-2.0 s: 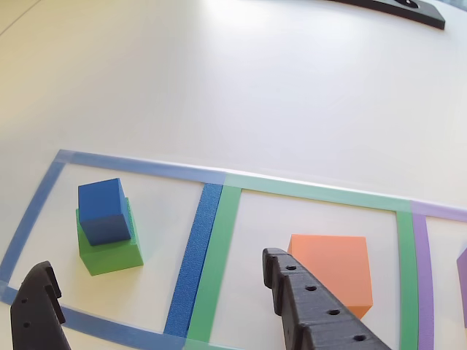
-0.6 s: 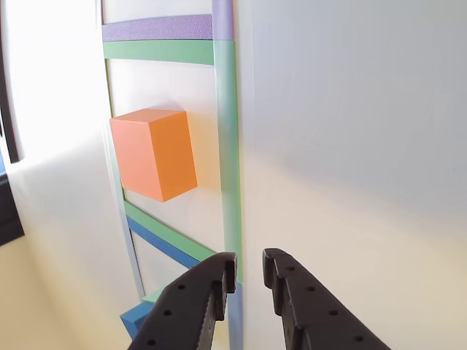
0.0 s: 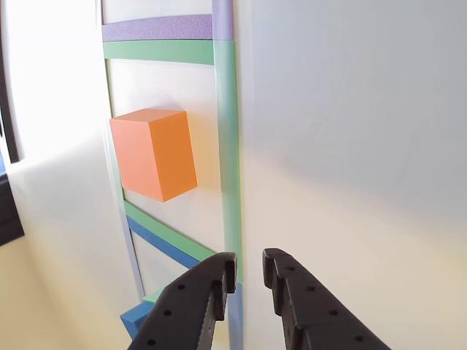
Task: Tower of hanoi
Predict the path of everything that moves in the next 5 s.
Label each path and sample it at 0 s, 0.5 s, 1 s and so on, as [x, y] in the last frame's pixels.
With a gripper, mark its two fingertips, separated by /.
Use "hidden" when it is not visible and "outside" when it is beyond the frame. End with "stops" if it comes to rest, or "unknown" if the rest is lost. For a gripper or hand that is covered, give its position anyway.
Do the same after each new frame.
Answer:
small blue cube: [142, 324] [142, 324] [180, 322] [217, 320] [205, 296] [120, 238] [112, 193] [155, 157] [178, 146] [170, 174] [162, 202]
green cube: [165, 306] [165, 306] [202, 309] [239, 312] [224, 295] [130, 245] [116, 205] [157, 172] [178, 166] [171, 198] [163, 231]
black robot gripper: [231, 254]/[269, 250] [231, 254]/[269, 250] [231, 254]/[269, 250] [231, 254]/[269, 250] [230, 254]/[269, 250] [229, 253]/[269, 250] [187, 254]/[269, 250] [119, 255]/[269, 250] [70, 258]/[269, 250] [51, 262]/[269, 250] [32, 267]/[269, 250]

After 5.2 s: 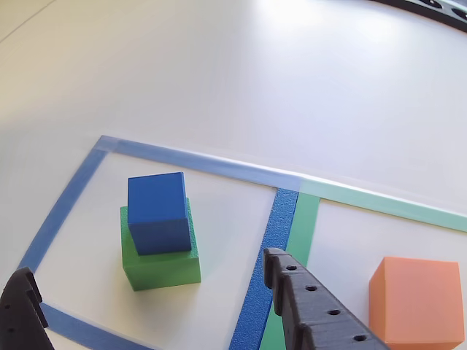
small blue cube: [159, 214] [185, 261] [203, 277] [215, 271] [228, 265] [229, 268] stops
green cube: [161, 244] [182, 291] [199, 306] [211, 301] [224, 295] [223, 315] [221, 334] [158, 326] [79, 310] [1, 294] hidden
black robot gripper: [25, 268]/[269, 250] [25, 268]/[269, 250] [54, 264]/[270, 250] [103, 257]/[270, 250] [152, 250]/[271, 250] [166, 250]/[271, 250] [180, 250]/[271, 250] stops

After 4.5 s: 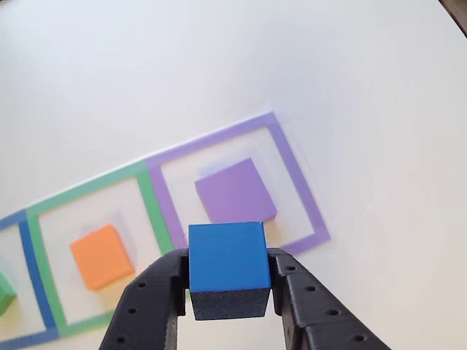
small blue cube: [229, 271] [229, 271] [229, 271] [229, 271] [229, 271] [227, 279] [248, 283] [311, 235] [406, 160] [458, 163] hidden
green cube: [1, 294] hidden hidden hidden hidden hidden hidden hidden [102, 143] [148, 113] [141, 161]
black robot gripper: [183, 250]/[271, 250] [183, 250]/[271, 250] [183, 250]/[271, 250] [183, 250]/[271, 250] [183, 250]/[271, 250] [136, 252]/[270, 250] [142, 252]/[269, 250] [198, 252]/[269, 250] [229, 253]/[269, 250] [204, 254]/[269, 250] [140, 258]/[269, 250]

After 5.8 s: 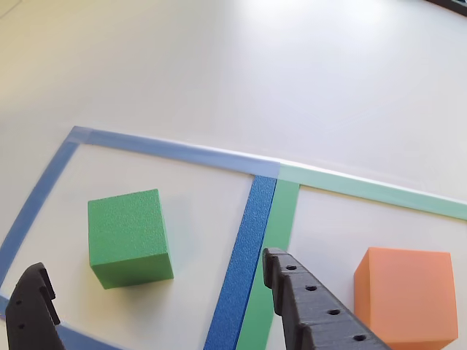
small blue cube: hidden hidden hidden hidden hidden hidden hidden hidden [419, 254] [373, 210] [365, 199]
green cube: [130, 238] [141, 252] [153, 265] [160, 257] [182, 261] [209, 266] [214, 267] stops
black robot gripper: [38, 264]/[269, 250] [38, 264]/[269, 250] [38, 264]/[269, 250] [55, 260]/[269, 250] [114, 252]/[269, 250] [148, 250]/[270, 249] [155, 249]/[270, 249] stops

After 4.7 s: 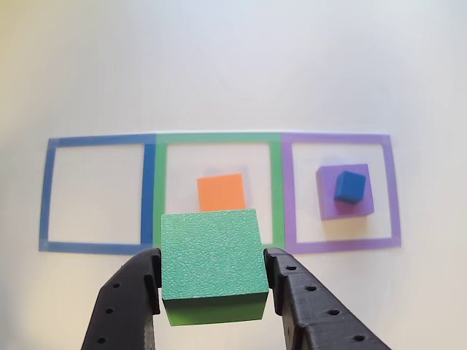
small blue cube: [350, 187] [375, 207] [401, 219] [428, 225] [455, 231] [466, 232] [466, 230] [466, 256] [402, 249] [333, 173] [247, 139]
green cube: [214, 267] [214, 267] [214, 267] [214, 267] [214, 267] [214, 267] [214, 267] [225, 296] [212, 276] [179, 201] [109, 198]
black robot gripper: [155, 249]/[270, 249] [155, 249]/[270, 249] [155, 249]/[270, 249] [155, 249]/[270, 249] [155, 249]/[270, 249] [155, 249]/[270, 249] [146, 250]/[270, 249] [88, 254]/[269, 250] [190, 253]/[269, 250] [227, 253]/[269, 250] [215, 252]/[269, 250]

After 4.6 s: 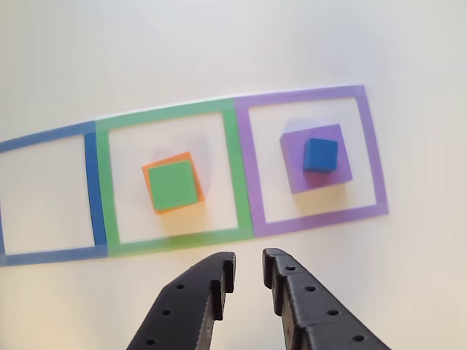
small blue cube: [320, 155] [228, 134] [166, 154] [206, 242] [204, 275] [202, 262] [202, 263] [203, 274] [212, 280] [223, 279] [228, 279]
green cube: [173, 185] [93, 202] [24, 252] [1, 325] hidden hidden hidden hidden hidden hidden hidden
black robot gripper: [229, 253]/[269, 250] [211, 252]/[269, 250] [145, 250]/[269, 250] [48, 261]/[269, 250] [43, 262]/[269, 250] [49, 261]/[269, 250] [81, 258]/[269, 250] [130, 253]/[269, 250] [168, 250]/[269, 250] [180, 250]/[270, 250] [185, 250]/[270, 250]

